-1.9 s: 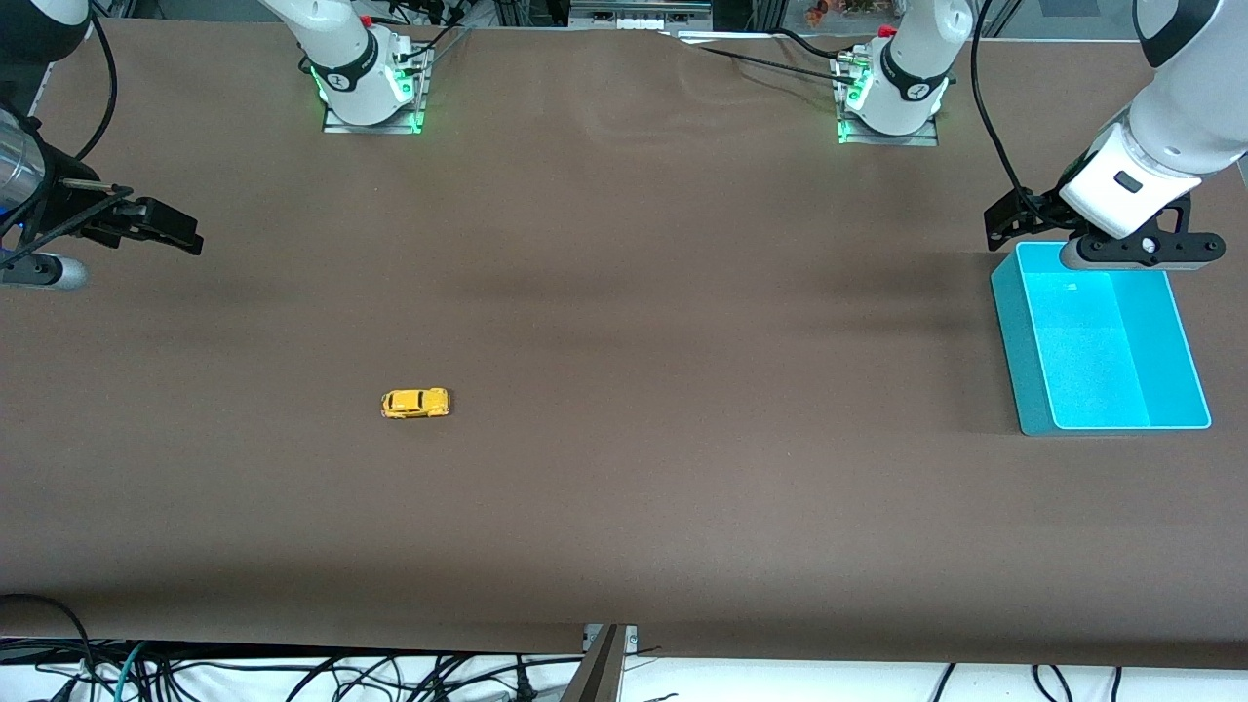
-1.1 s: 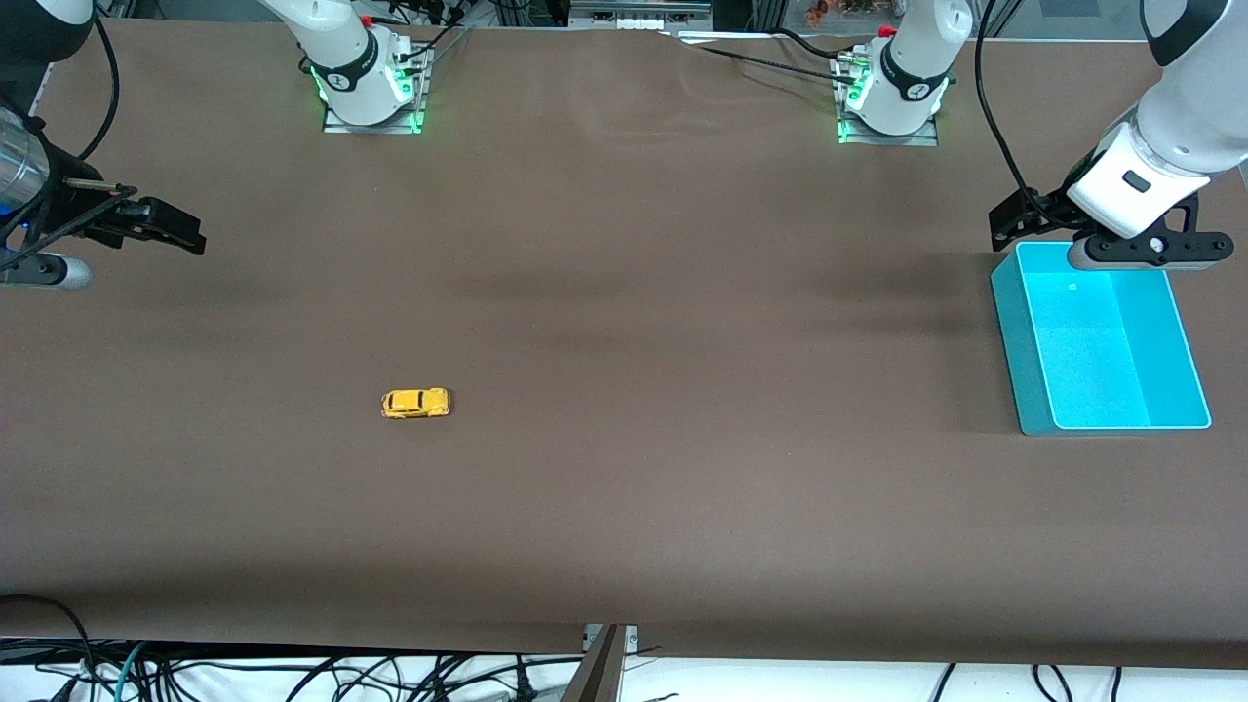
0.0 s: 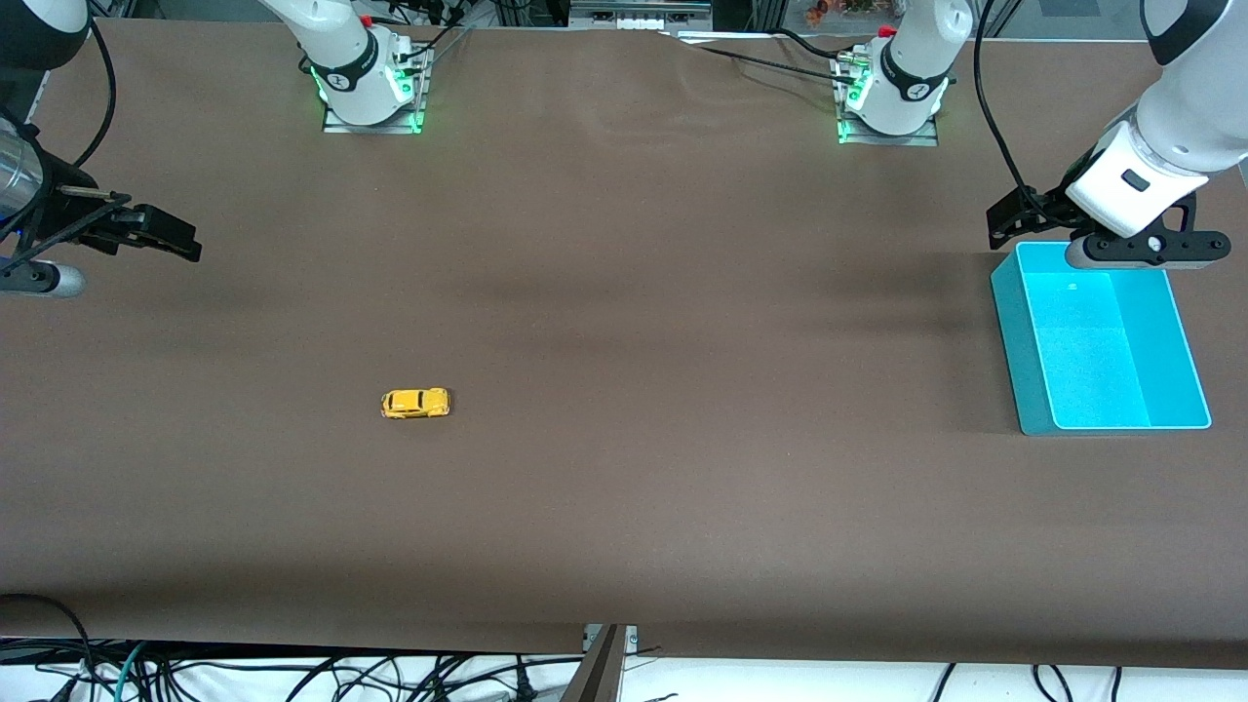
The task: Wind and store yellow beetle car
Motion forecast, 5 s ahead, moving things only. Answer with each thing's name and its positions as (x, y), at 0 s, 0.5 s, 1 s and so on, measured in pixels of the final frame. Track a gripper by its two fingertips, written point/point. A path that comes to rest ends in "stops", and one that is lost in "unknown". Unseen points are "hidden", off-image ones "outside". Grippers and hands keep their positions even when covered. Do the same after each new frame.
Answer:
robot's right gripper: (119, 247)/(194, 254) (119, 247)/(194, 254) (119, 247)/(194, 254) (120, 249)/(195, 253) (176, 271)/(248, 259) (258, 316)/(306, 268) (320, 369)/(340, 313) (372, 376)/(381, 325) (391, 395)/(397, 347) (400, 413)/(403, 364) (407, 420)/(410, 372)

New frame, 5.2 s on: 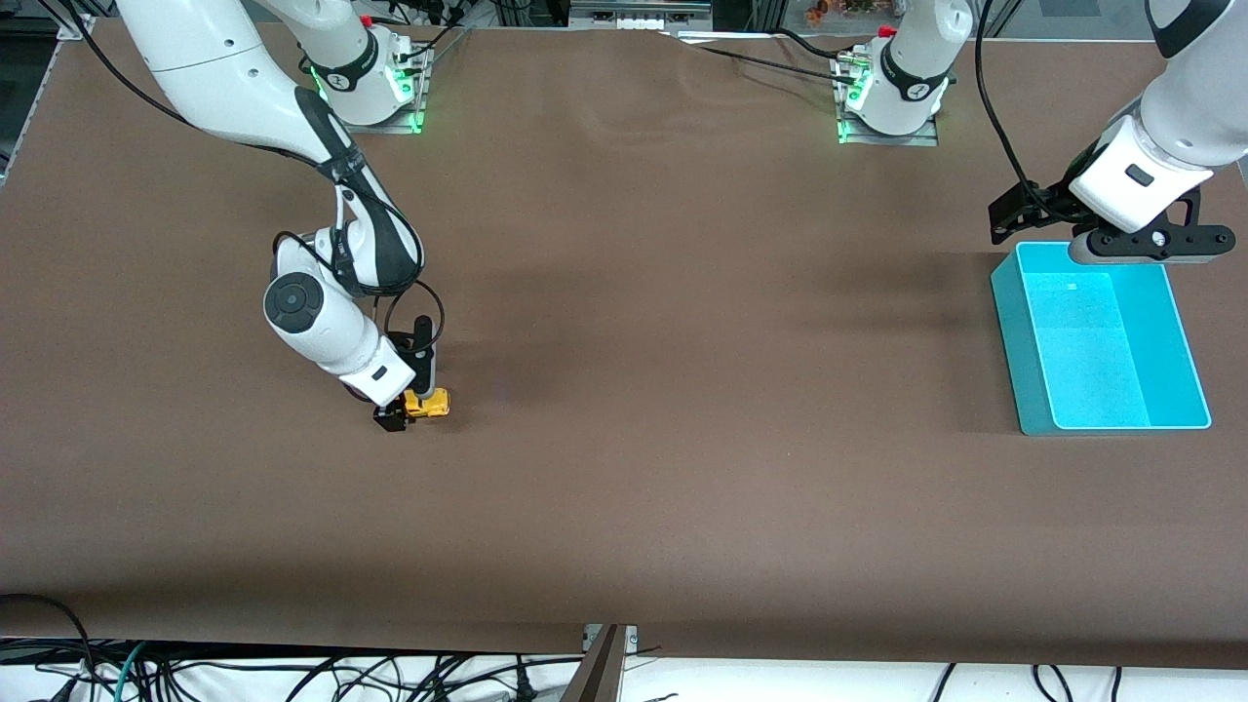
yellow beetle toy car: (415, 404) (415, 402) (415, 400) (415, 400) (412, 400) (391, 400) (368, 402) (340, 402) (320, 401) (313, 400) (393, 400)
robot's right gripper: (408, 421)/(411, 372) (409, 417)/(410, 382) (410, 412)/(411, 388) (409, 412)/(412, 388) (407, 412)/(409, 388) (385, 412)/(387, 389) (359, 414)/(361, 390) (331, 415)/(334, 391) (310, 415)/(313, 390) (303, 415)/(307, 390) (286, 432)/(292, 381)

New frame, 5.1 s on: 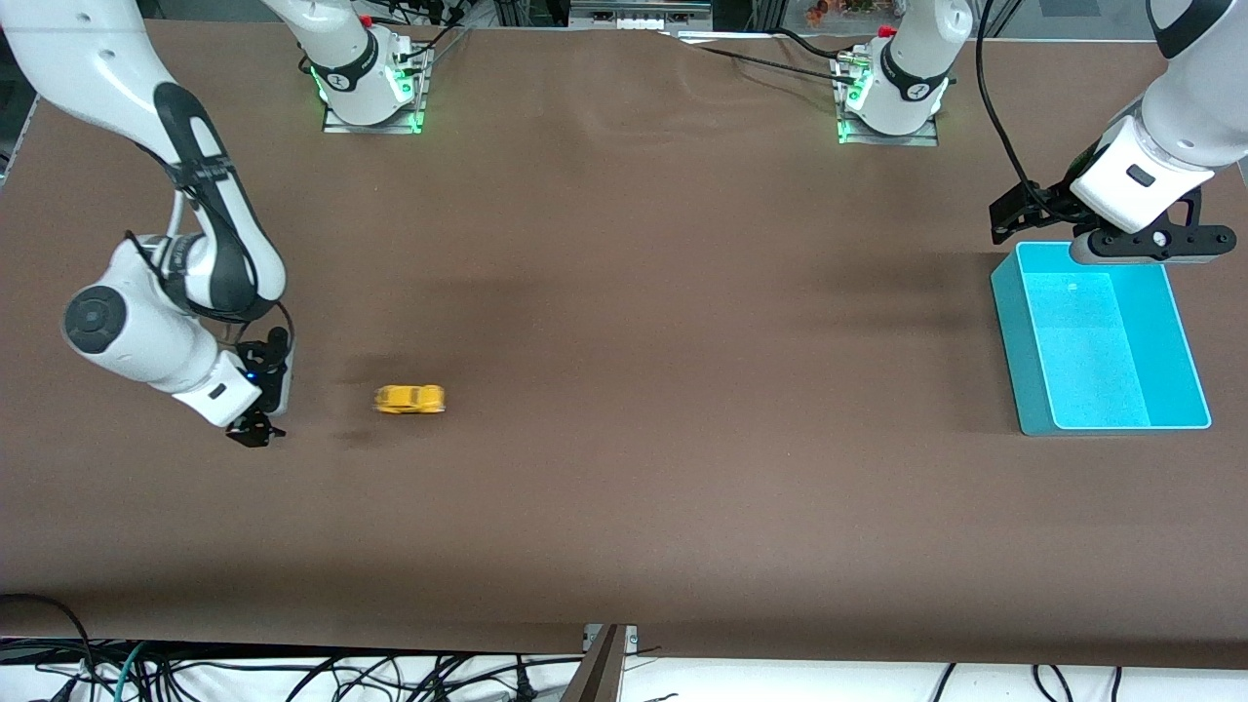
yellow beetle toy car: (409, 400) (675, 400) (905, 401) (973, 402) (973, 402) (973, 402) (973, 402) (973, 402) (973, 402) (982, 409) (1030, 365)
robot's left gripper: (998, 235)/(1072, 234) (998, 235)/(1072, 234) (998, 235)/(1072, 234) (996, 237)/(1070, 235) (1001, 240)/(1075, 238) (995, 295)/(1064, 296) (985, 347)/(1041, 369) (962, 359)/(987, 406) (968, 366)/(979, 413) (982, 395)/(988, 418) (1027, 346)/(1035, 374)
robot's right gripper: (278, 433)/(284, 380) (243, 434)/(256, 375) (194, 429)/(241, 376) (163, 372)/(228, 341) (142, 308)/(212, 289) (75, 282)/(159, 267) (79, 249)/(160, 246) stops

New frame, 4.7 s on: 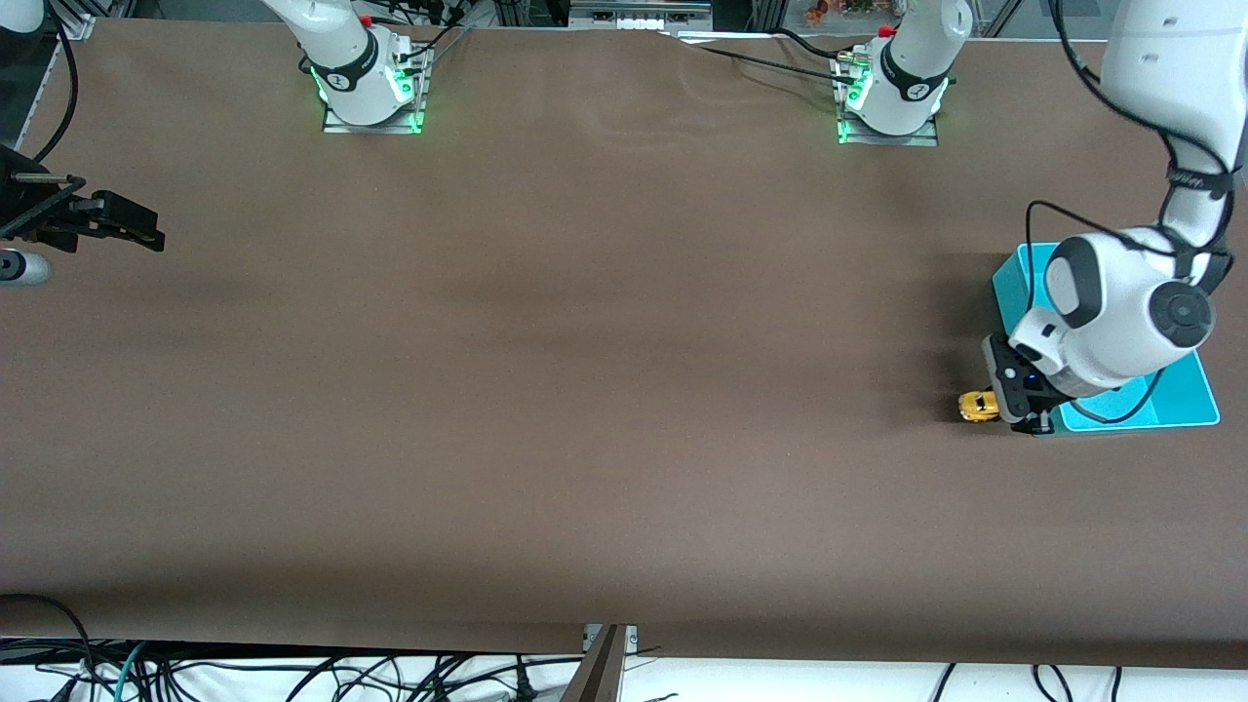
yellow beetle toy car: (993, 406) (1048, 347) (1095, 325) (1065, 312) (1061, 306) (1061, 301) (1061, 292) stops
robot's left gripper: (995, 391)/(1002, 416) (1054, 331)/(1063, 359) (1098, 312)/(1105, 337) (1055, 301)/(1060, 324) (1044, 298)/(1048, 321) (1051, 295)/(1055, 318) (1055, 280)/(1058, 303) (1064, 267)/(1067, 302) (1102, 264)/(1114, 315) (1129, 284)/(1153, 341) (1091, 231)/(1158, 276)

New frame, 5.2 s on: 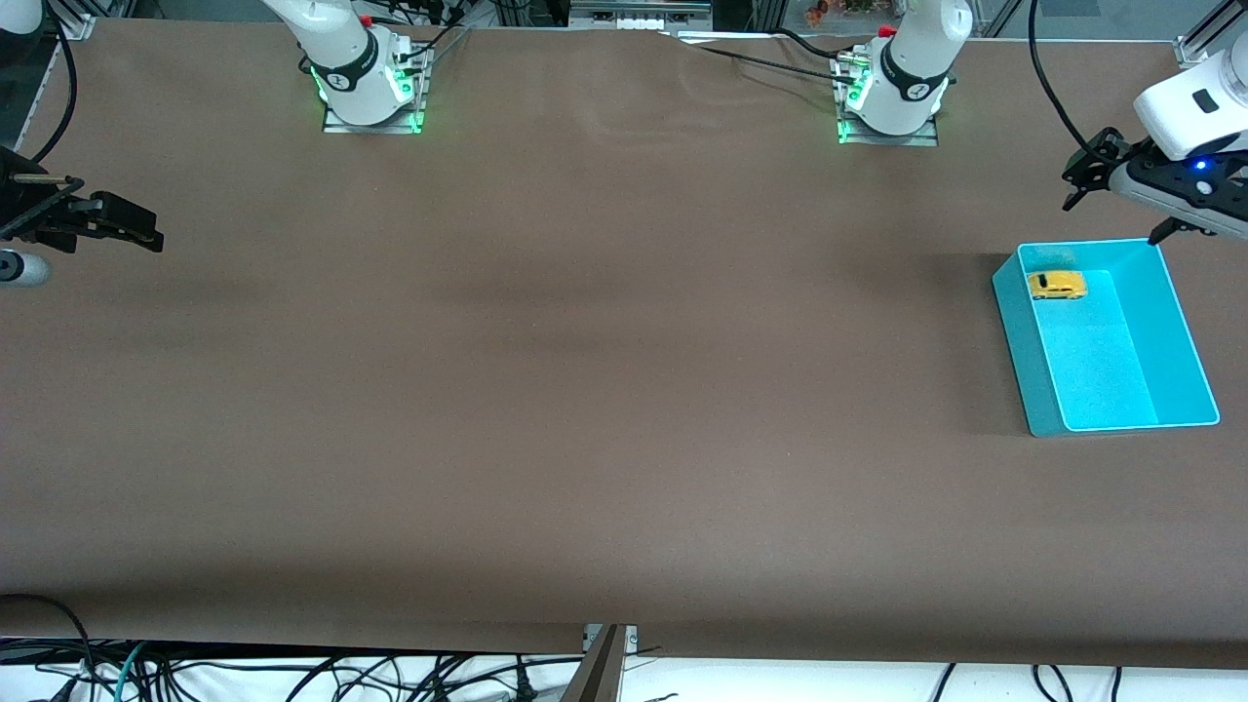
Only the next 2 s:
robot's left gripper: (1071, 206)/(1149, 236) (1034, 186)/(1109, 192) (1030, 189)/(1108, 192) (1019, 222)/(1094, 226) (1021, 221)/(1096, 224)

